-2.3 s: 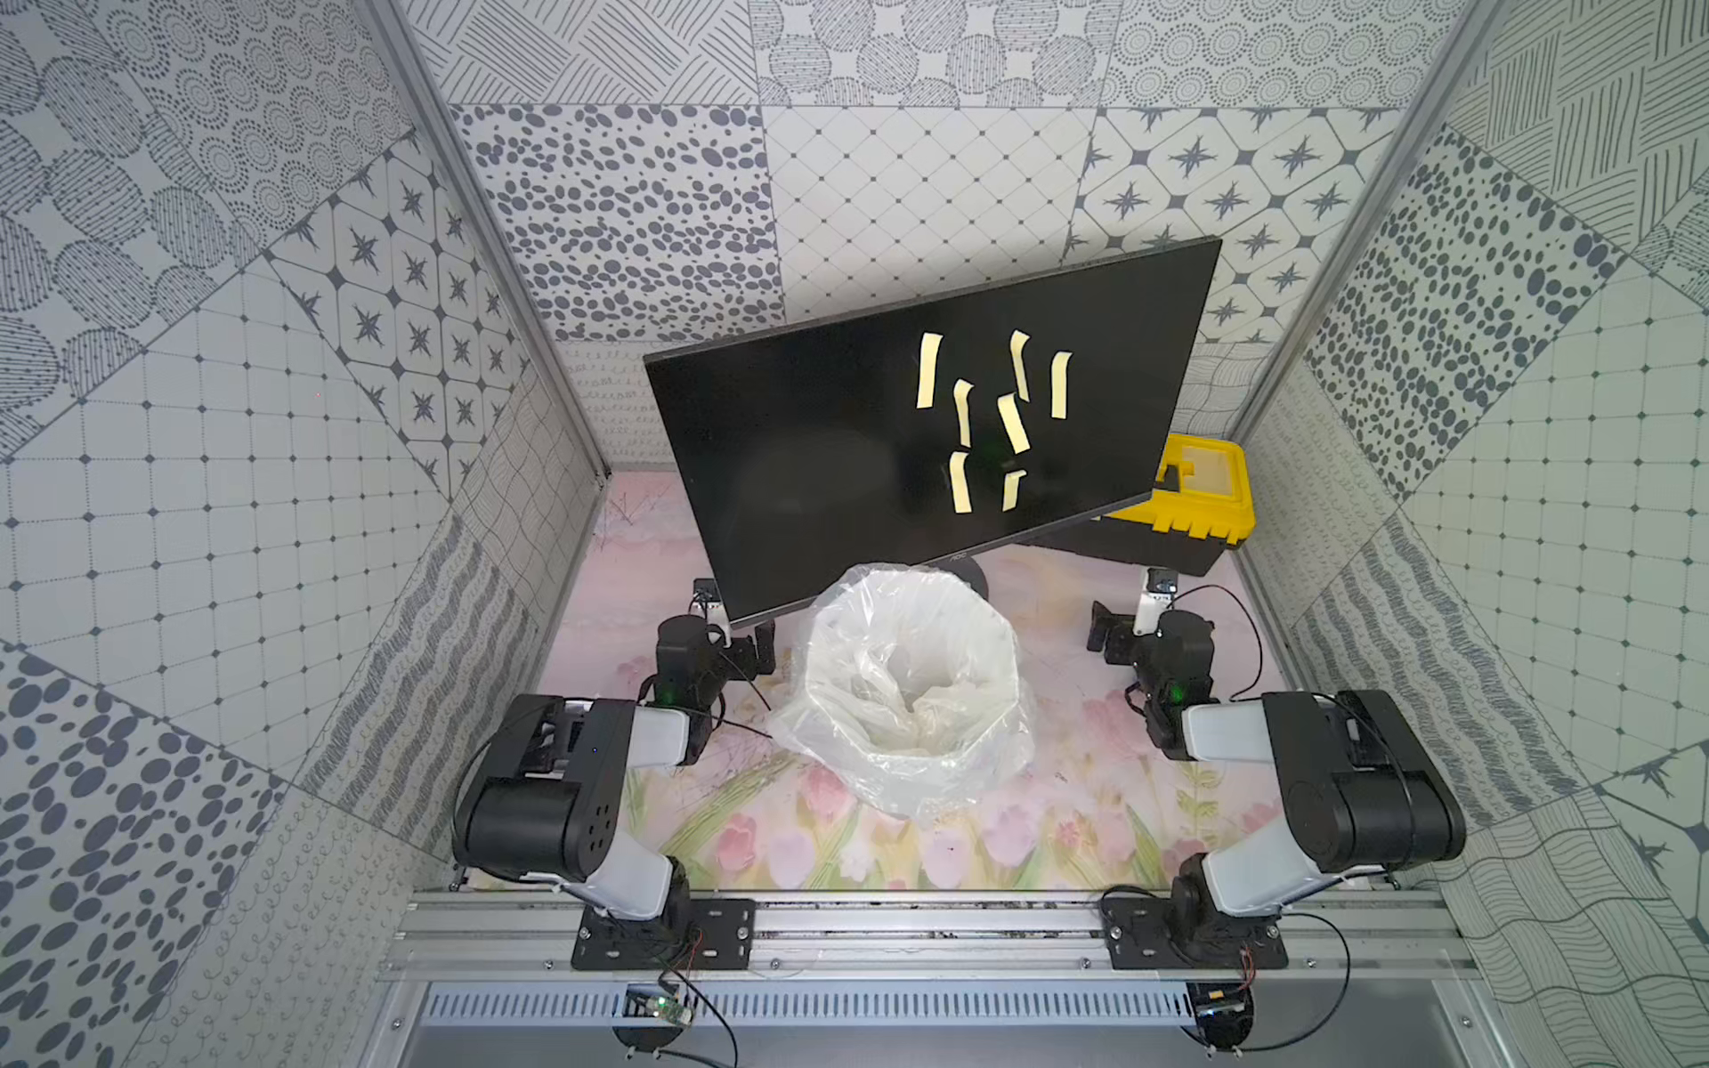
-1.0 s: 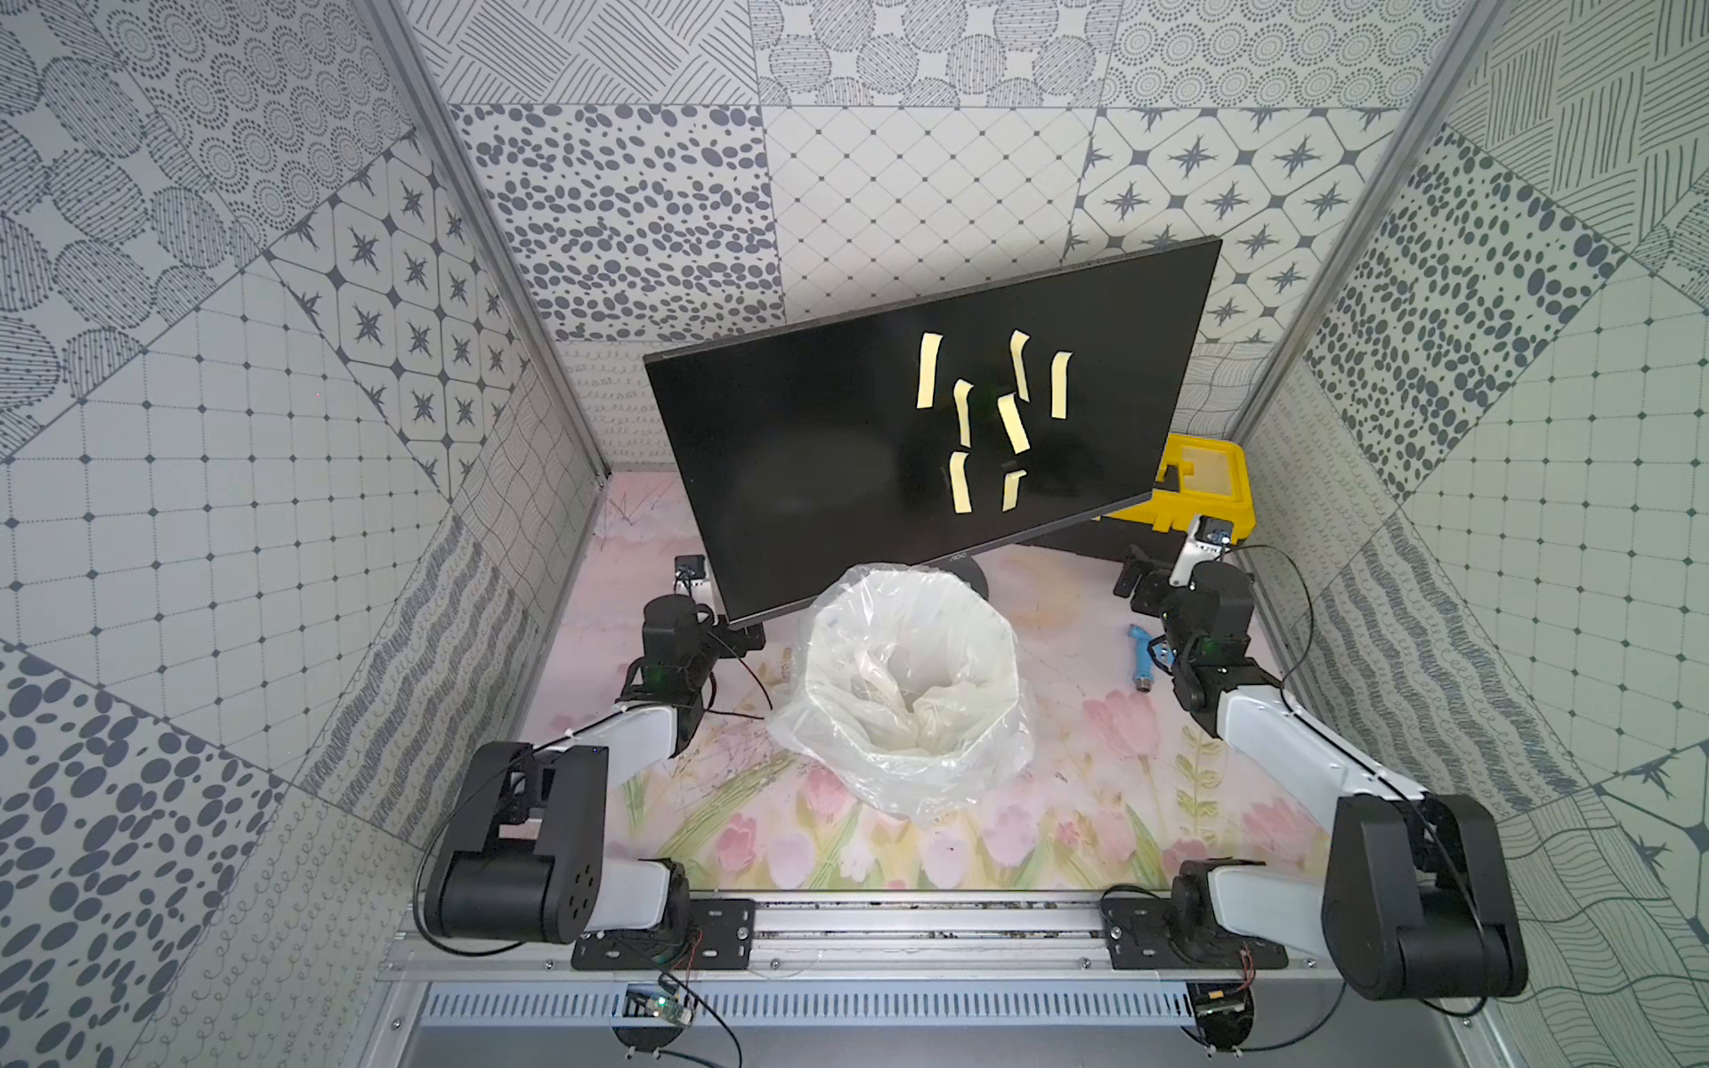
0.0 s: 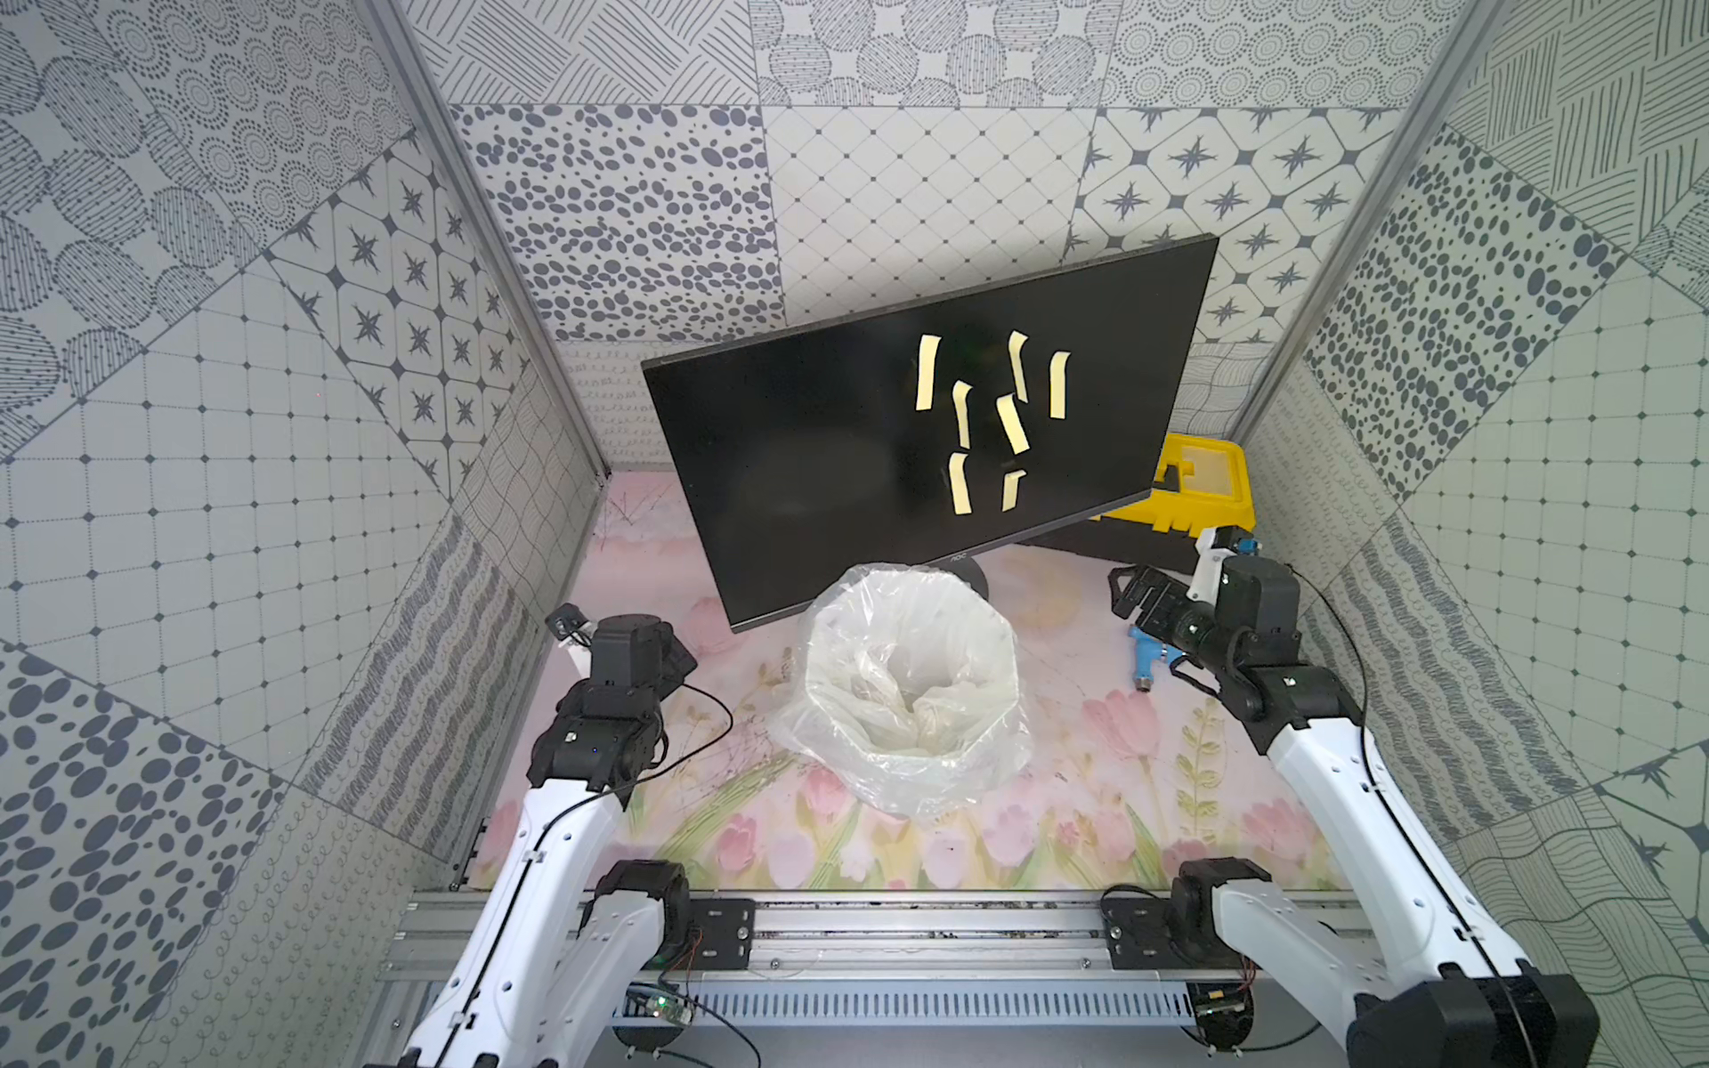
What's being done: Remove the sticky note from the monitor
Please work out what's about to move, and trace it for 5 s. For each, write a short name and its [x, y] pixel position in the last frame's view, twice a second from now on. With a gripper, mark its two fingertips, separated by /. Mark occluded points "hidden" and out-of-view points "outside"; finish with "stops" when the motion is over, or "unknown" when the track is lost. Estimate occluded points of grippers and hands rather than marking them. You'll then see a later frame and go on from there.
left gripper: [694, 659]/[694, 659] [708, 657]/[708, 657] [721, 655]/[721, 655] [774, 664]/[774, 664] [855, 680]/[855, 680] [885, 684]/[885, 684] stops
right gripper: [1111, 571]/[1111, 571] [1061, 548]/[1061, 548] [1011, 525]/[1011, 525] [979, 506]/[979, 509] [959, 490]/[961, 498] [949, 483]/[953, 496] [950, 485]/[959, 504] [962, 490]/[973, 511] stops

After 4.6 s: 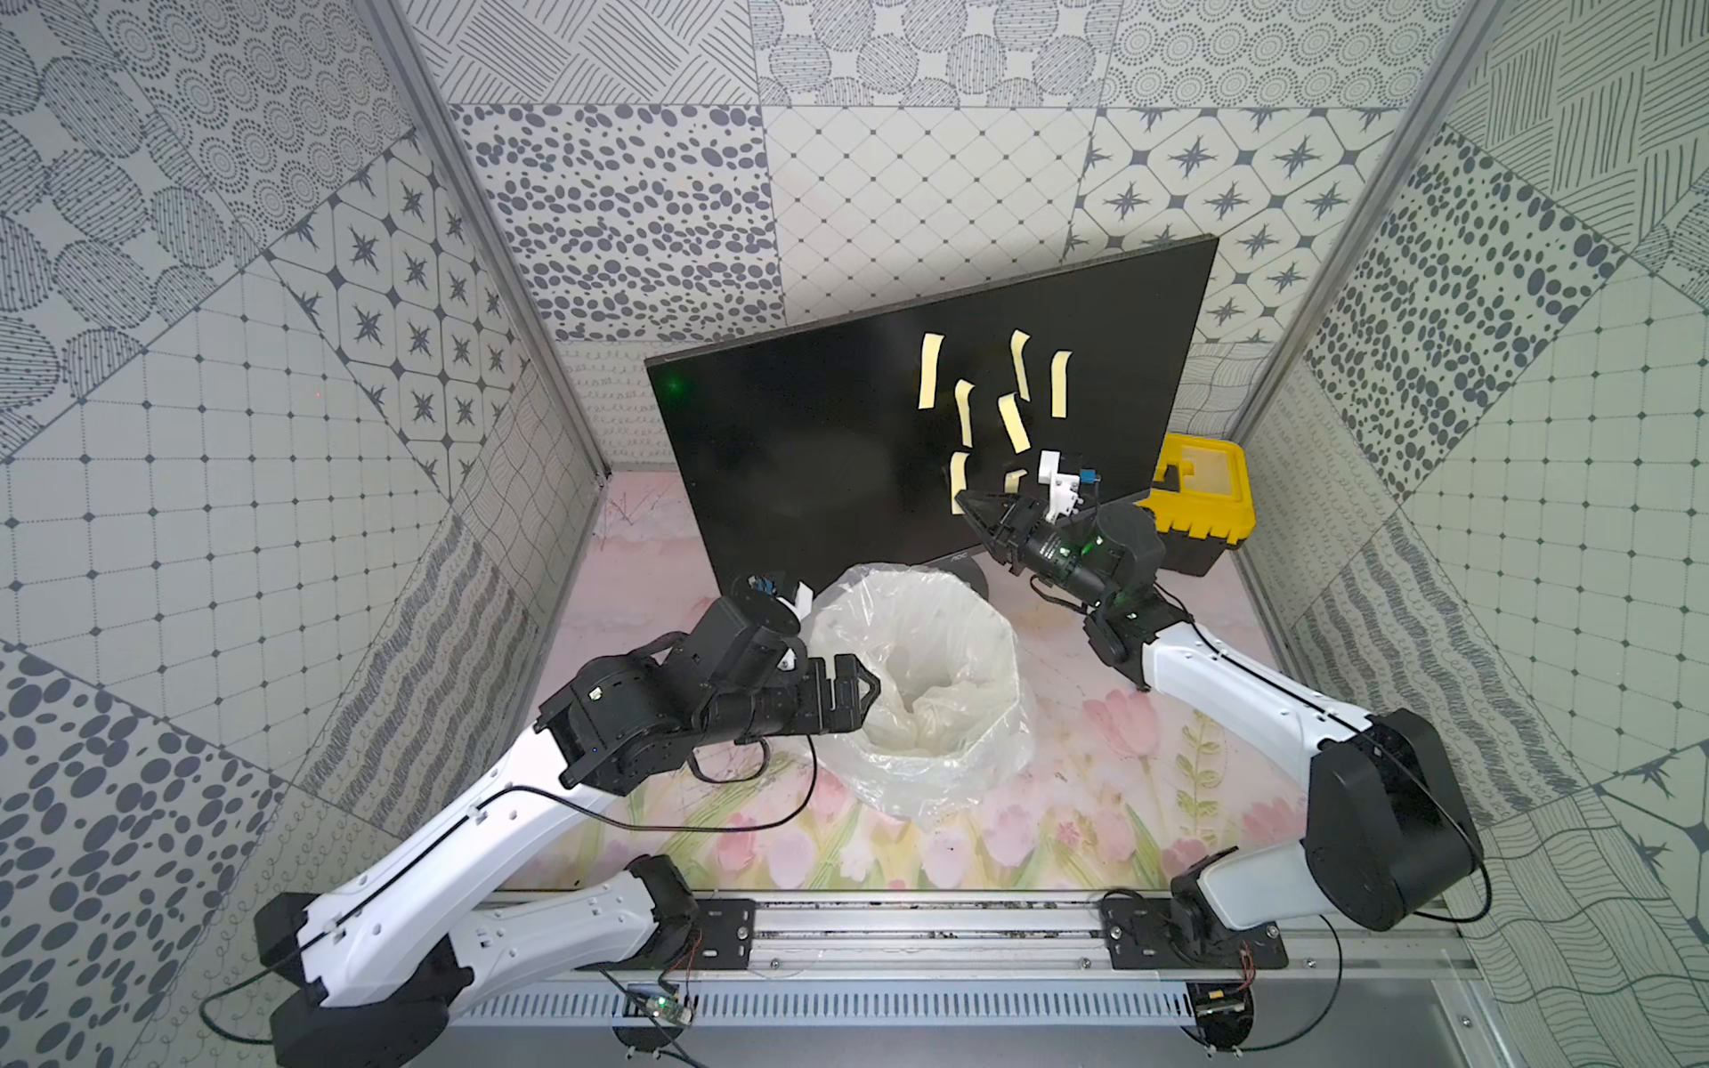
yellow sticky note: [959, 483] [969, 481] [980, 529] [927, 638] [916, 670] hidden hidden hidden hidden hidden hidden
bin lined with a clear plastic bag: [908, 689] [908, 689] [908, 689] [908, 689] [908, 689] [920, 729] stops
right gripper: [956, 497]/[959, 499] [972, 497]/[972, 499] [985, 545]/[985, 547] [940, 646]/[940, 649] [932, 678]/[932, 681] [918, 666]/[918, 676] [991, 555]/[995, 568] [1041, 493]/[1048, 508] [1047, 464]/[1053, 483] [1053, 417]/[1054, 439] [1057, 389]/[1057, 409]

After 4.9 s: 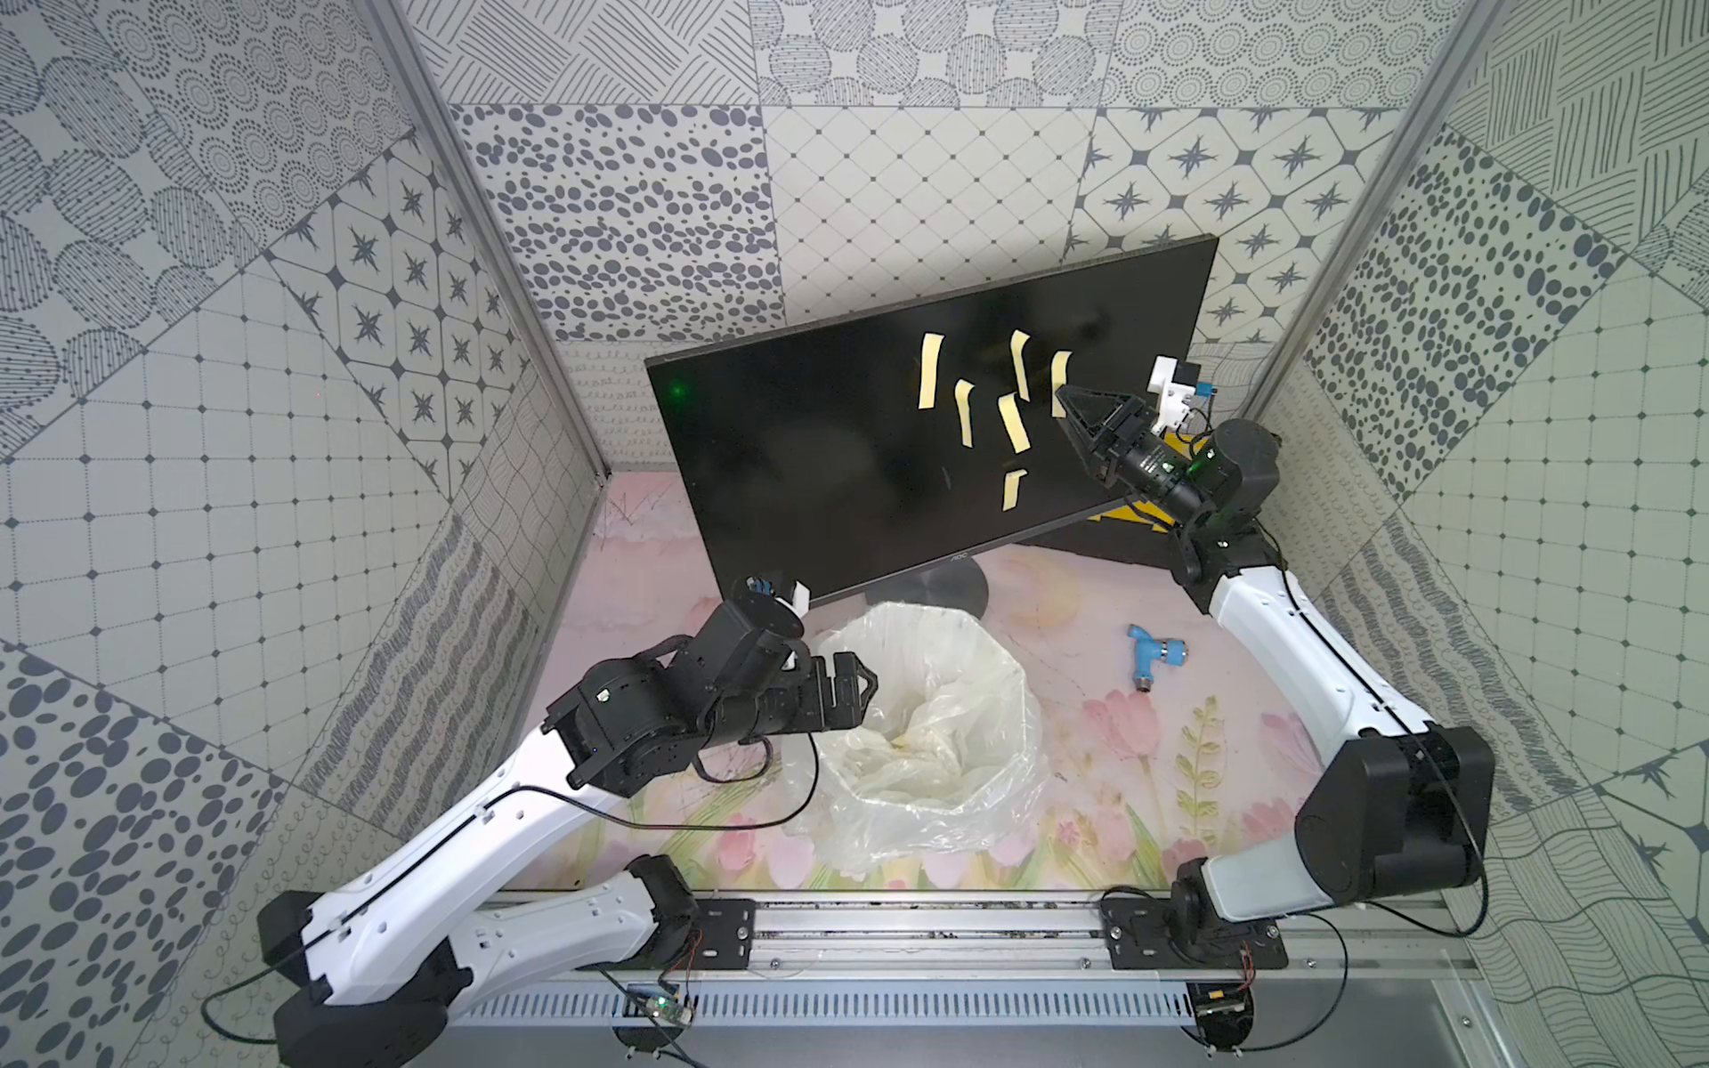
yellow sticky note: [1060, 384] [1058, 382] [1079, 379] [1039, 489] [937, 644] [917, 720] [913, 745] stops
right gripper: [1058, 387]/[1058, 411] [1055, 398]/[1055, 400] [1079, 392]/[1079, 395] [1047, 505]/[1047, 507] [950, 651]/[950, 653] [928, 659]/[928, 667] [994, 525]/[996, 538] [1037, 404]/[1040, 429] [1030, 371]/[1028, 396] [1028, 359]/[1025, 383] [1017, 369]/[1016, 375]

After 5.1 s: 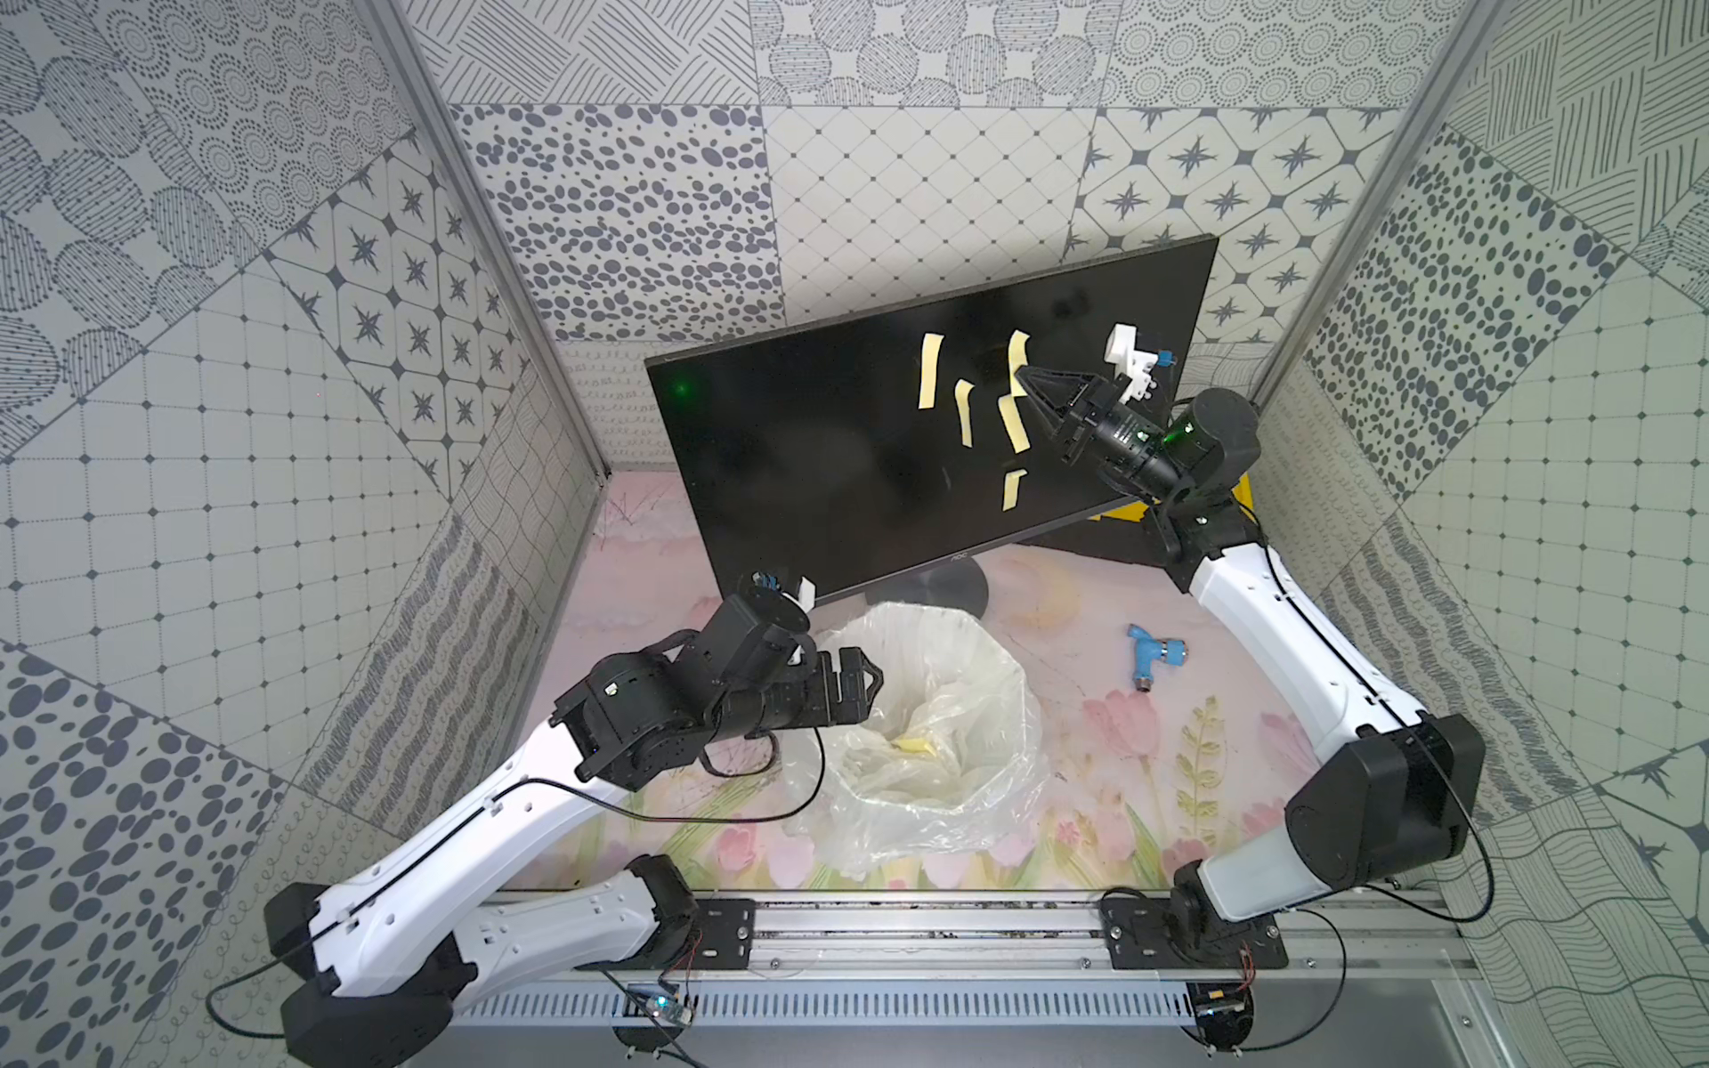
yellow sticky note: [1017, 363] [1031, 392] [993, 504] [947, 644] [943, 731] [945, 748] stops
right gripper: [1015, 371]/[1015, 374] [1030, 402]/[1030, 404] [996, 512]/[996, 514] [953, 646]/[953, 649] [935, 689]/[935, 699] [932, 672]/[934, 683] [992, 518]/[995, 531] [1046, 437]/[1051, 461] [1032, 423]/[1032, 447] [1022, 422]/[1024, 437] [1017, 425]/[1017, 427]

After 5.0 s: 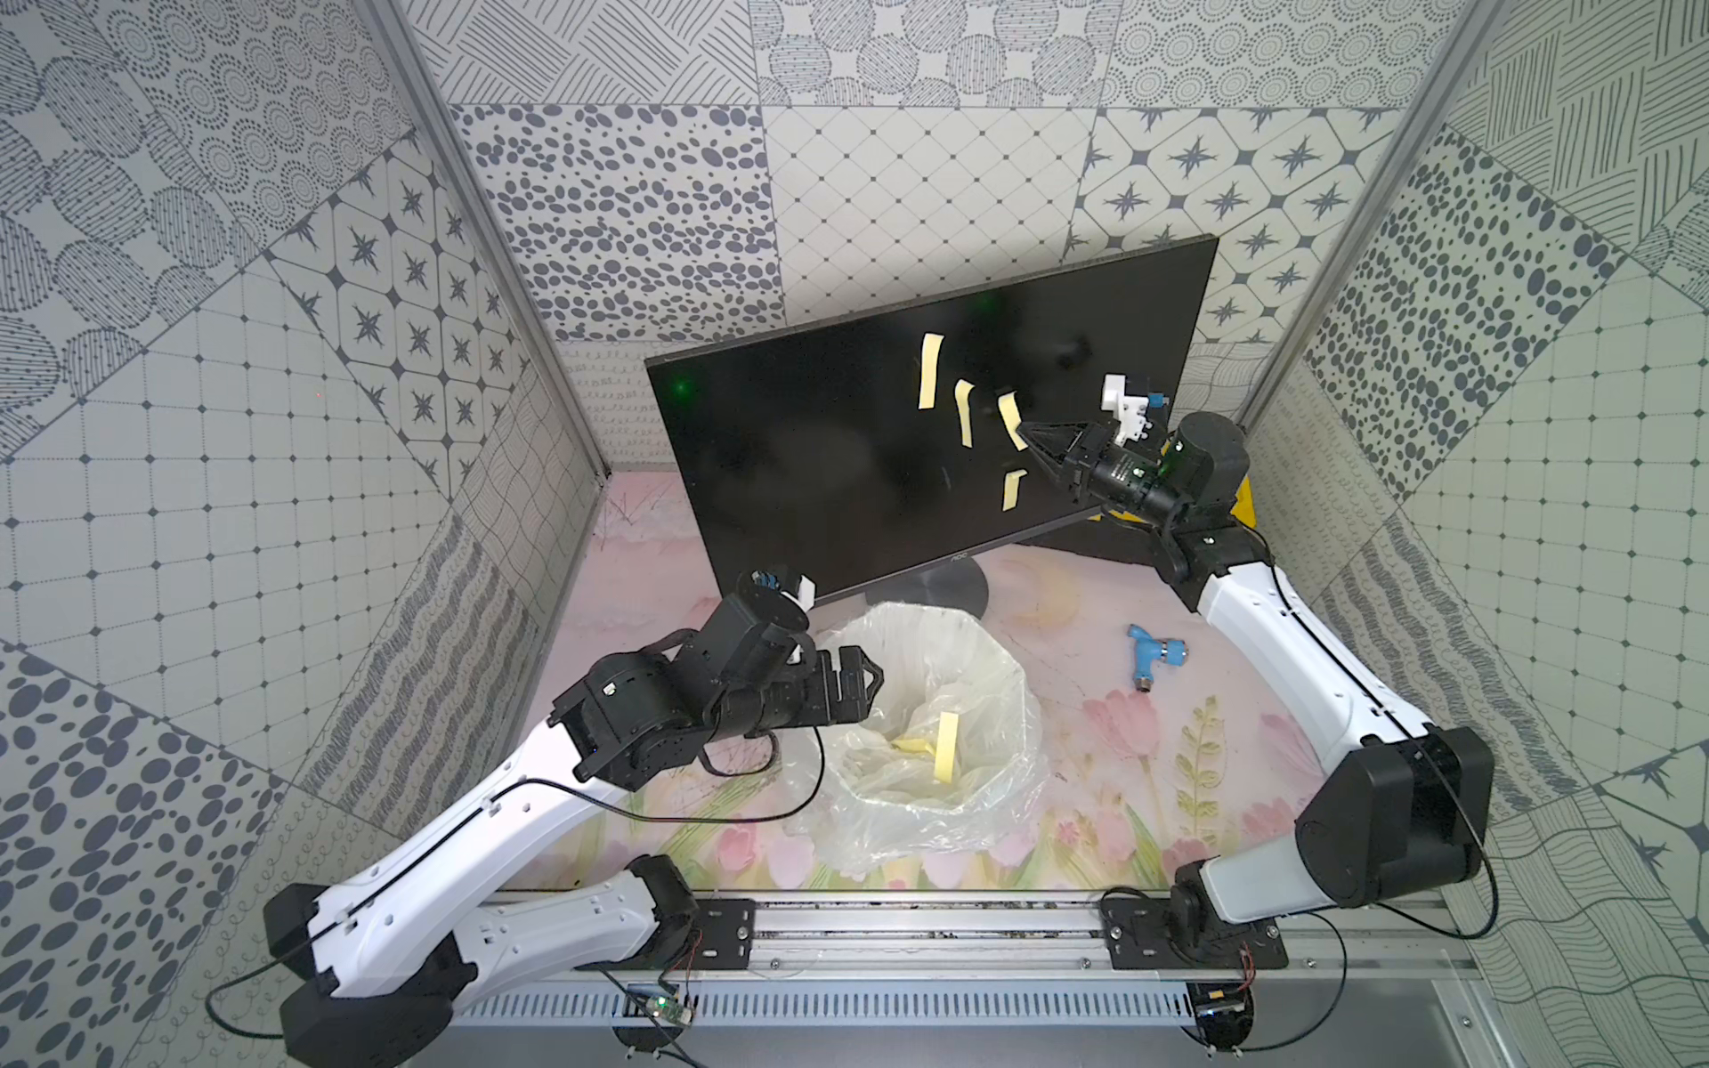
yellow sticky note: [1012, 422] [1020, 444] [989, 550] [954, 697] [940, 756] stops
yellow sticky note: [964, 411] [964, 411] [964, 411] [964, 411] [964, 411] [964, 411] [964, 411] [964, 411] [967, 413] [980, 421] [983, 475]
right gripper: [1017, 425]/[1017, 427] [1026, 449]/[1026, 451] [996, 545]/[996, 549] [945, 653]/[945, 662] [921, 670]/[921, 681] [964, 518]/[967, 528] [986, 427]/[991, 446] [970, 405]/[973, 426] [963, 412]/[963, 417] [973, 427]/[973, 430] [977, 485]/[977, 488]

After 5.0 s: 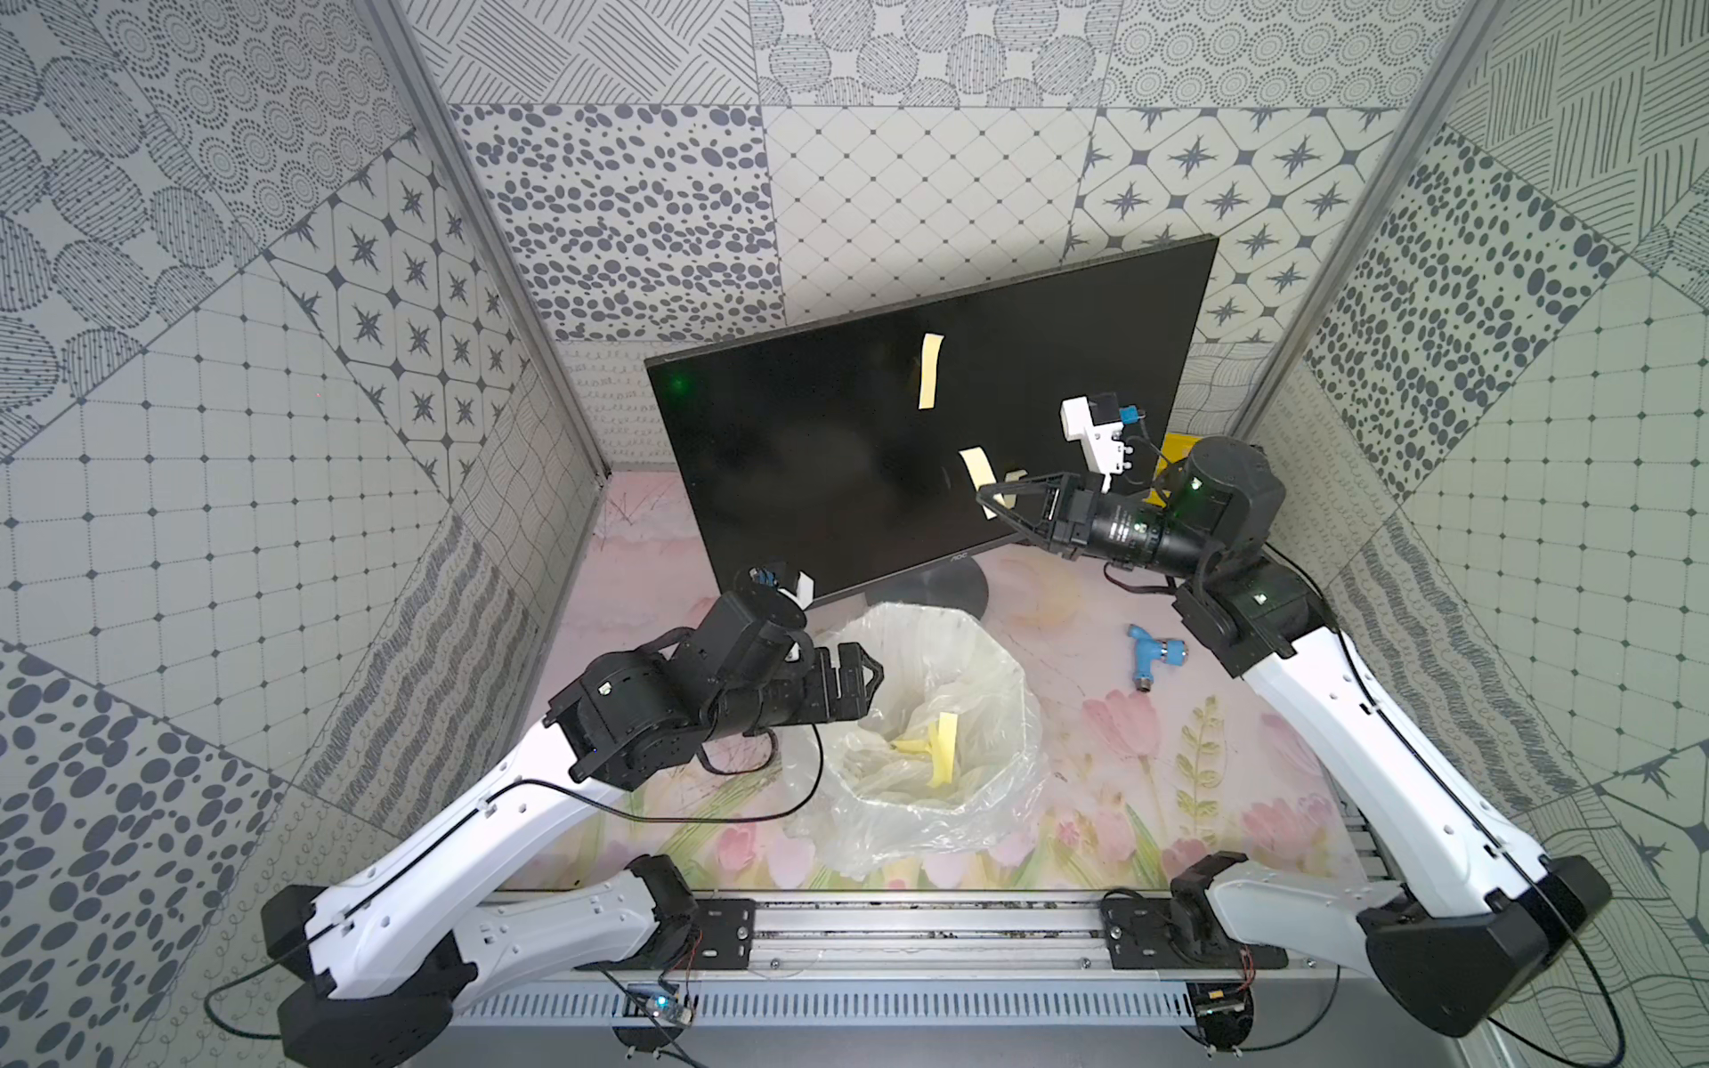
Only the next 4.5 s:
yellow sticky note: [983, 481] [927, 646] [894, 737] stops
yellow sticky note: [929, 371] [929, 371] [929, 371] [929, 371] [929, 371] [929, 371] [929, 371] [935, 369] [950, 395] [947, 496]
right gripper: [977, 491]/[977, 494] [927, 657]/[927, 660] [927, 678]/[929, 689] [935, 547]/[935, 558] [951, 430]/[956, 446] [929, 403]/[935, 427] [924, 382]/[927, 403] [924, 393]/[924, 395] [941, 421]/[941, 424] [946, 527]/[946, 529]

